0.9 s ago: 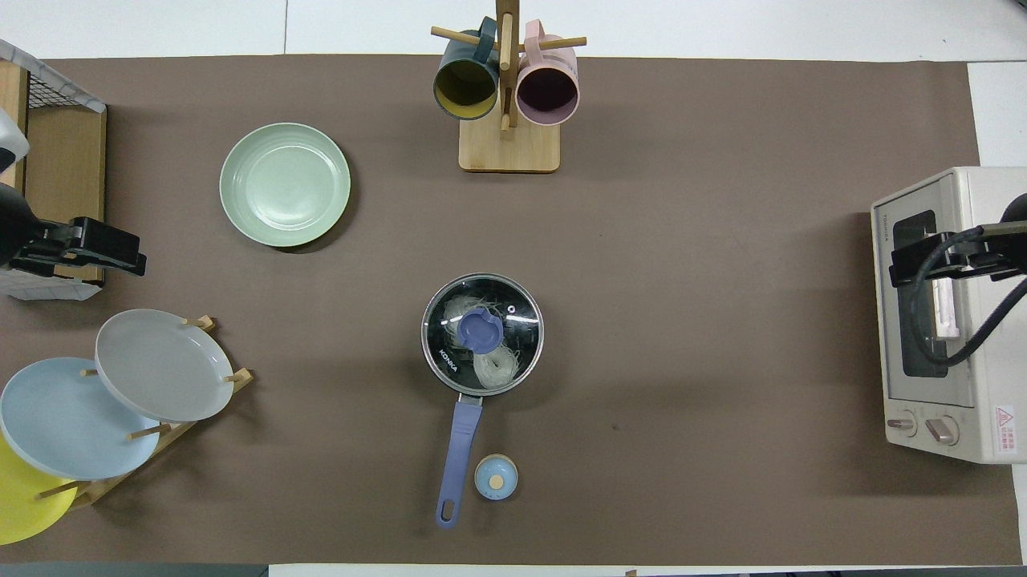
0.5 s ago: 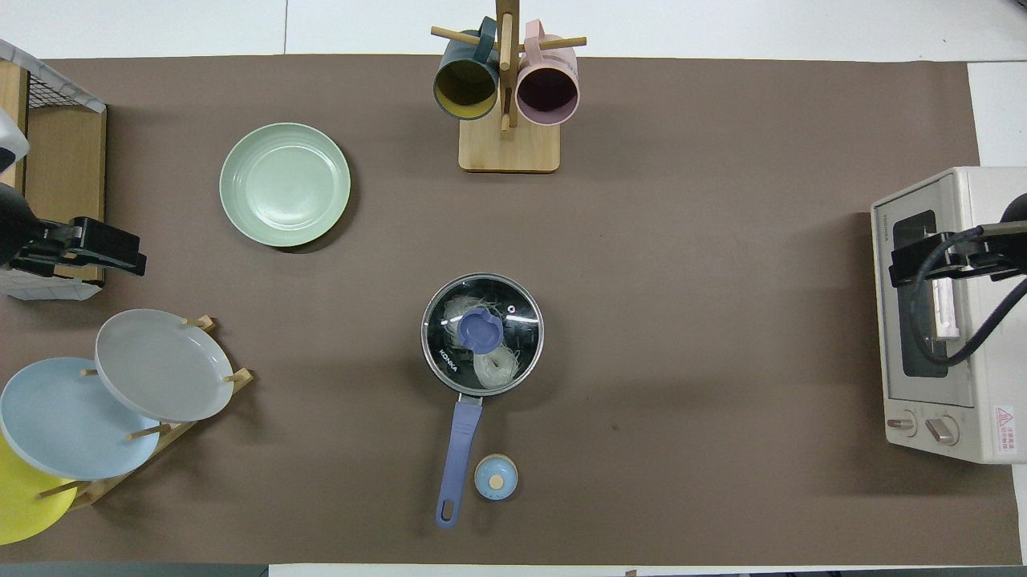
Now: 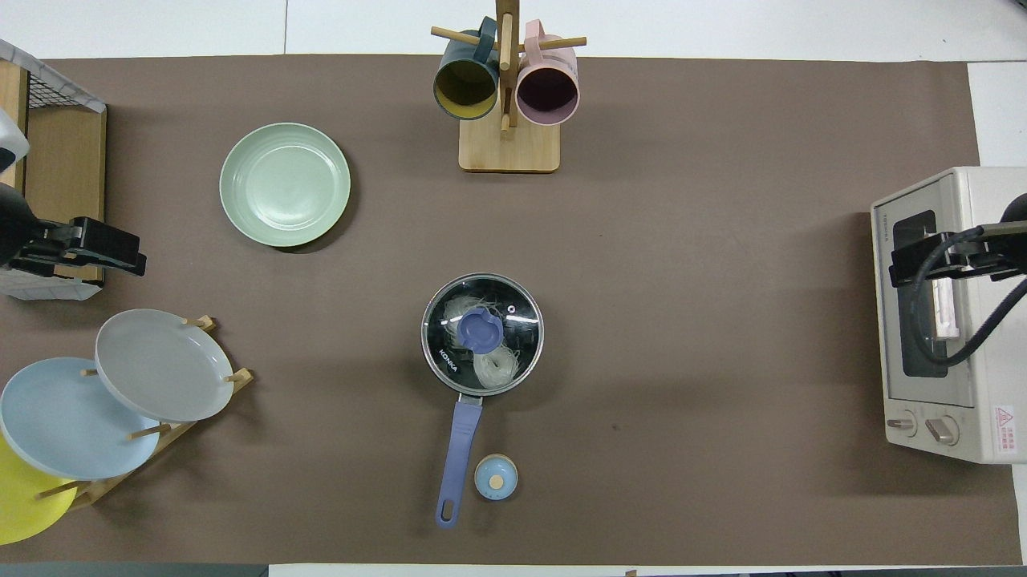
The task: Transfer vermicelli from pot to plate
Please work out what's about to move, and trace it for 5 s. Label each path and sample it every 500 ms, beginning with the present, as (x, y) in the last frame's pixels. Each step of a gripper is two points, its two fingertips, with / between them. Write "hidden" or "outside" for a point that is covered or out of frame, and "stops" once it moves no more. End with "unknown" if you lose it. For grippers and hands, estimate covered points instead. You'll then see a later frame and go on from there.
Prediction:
glass pot lid with blue knob: (481, 333) (481, 333) (481, 333) (481, 333) hidden hidden hidden hidden hidden (670, 225) (752, 225)
robot's left gripper: (133, 263)/(46, 265) (133, 263)/(46, 265) (133, 263)/(46, 265) (133, 263)/(46, 265) (133, 263)/(46, 265) (133, 263)/(46, 265) (133, 263)/(46, 265) (134, 261)/(47, 263) (155, 255)/(68, 253) (357, 286)/(277, 283) (501, 339)/(438, 335)
robot's right gripper: (989, 269)/(897, 275) (938, 262)/(849, 274) (741, 281)/(655, 284) (525, 306)/(452, 298) (499, 323)/(433, 321) (511, 324)/(449, 321) (503, 326)/(457, 324) (501, 324)/(457, 322) (536, 283)/(487, 285) (705, 206)/(657, 217) (782, 213)/(741, 226)

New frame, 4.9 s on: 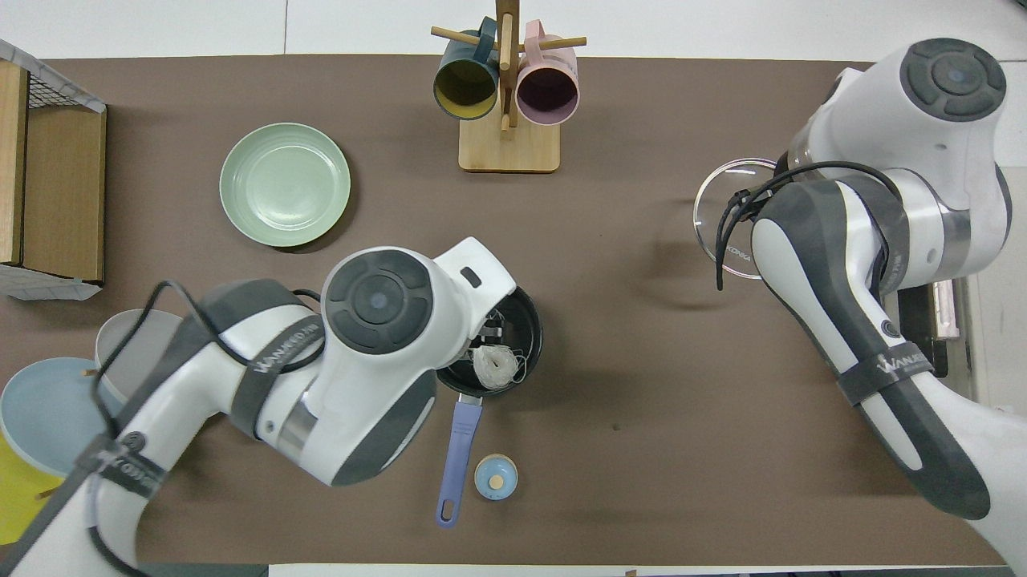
glass pot lid with blue knob: (754, 218) (746, 250) (748, 271) stops
white vermicelli bundle: (483, 340) (483, 340) (484, 342) (476, 343) (356, 276) (235, 192) (263, 195) (279, 197) stops
robot's left gripper: (497, 338)/(431, 334) (507, 335)/(449, 332) (497, 336)/(463, 335) (475, 328)/(462, 328) (355, 257)/(338, 258) (228, 179)/(214, 180) (271, 186)/(260, 186) (275, 181)/(259, 179) (259, 161)/(199, 158) (170, 214)/(90, 213) (154, 277)/(70, 279)
robot's right gripper: (787, 203)/(745, 217) (773, 236)/(735, 249) (773, 252)/(734, 264) (804, 244)/(745, 261) (907, 254)/(829, 269) (960, 271)/(873, 284) (967, 270)/(878, 281) (968, 271)/(878, 280) (980, 265)/(888, 272) (994, 262)/(902, 267) (992, 262)/(900, 267)

